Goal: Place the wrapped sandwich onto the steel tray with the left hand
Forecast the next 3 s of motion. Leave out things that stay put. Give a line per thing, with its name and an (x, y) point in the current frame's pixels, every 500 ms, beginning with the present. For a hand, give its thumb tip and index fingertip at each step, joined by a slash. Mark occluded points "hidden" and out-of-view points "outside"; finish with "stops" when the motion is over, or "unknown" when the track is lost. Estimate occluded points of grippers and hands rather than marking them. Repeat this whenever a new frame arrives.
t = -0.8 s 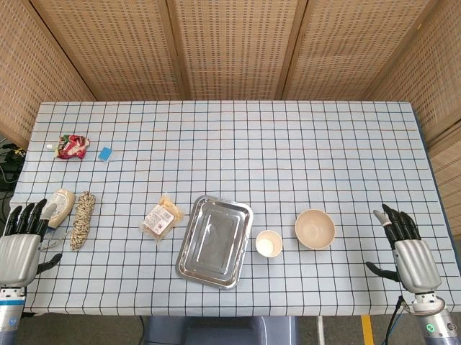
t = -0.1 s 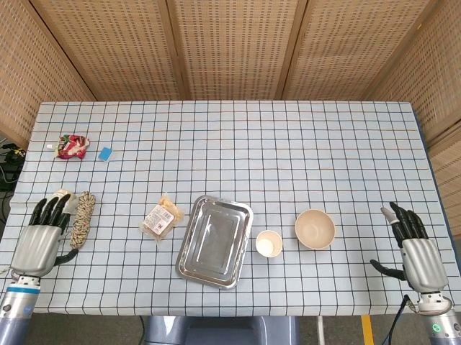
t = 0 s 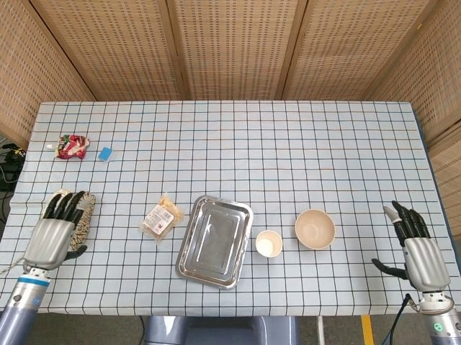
wrapped sandwich: (161, 218) (161, 218) (161, 218) (164, 217) (195, 222) (227, 237) (227, 237)
left robot hand: (86, 247)/(91, 198) (127, 239)/(148, 197) (151, 236)/(171, 198) (156, 232)/(175, 203) (180, 238)/(203, 210) (206, 251)/(238, 210) (169, 230)/(189, 188)
right robot hand: (372, 259)/(384, 207) (378, 255)/(393, 203) (383, 253)/(399, 201) (385, 252)/(402, 201) (386, 250)/(404, 199) (392, 249)/(413, 197) (387, 252)/(404, 201)

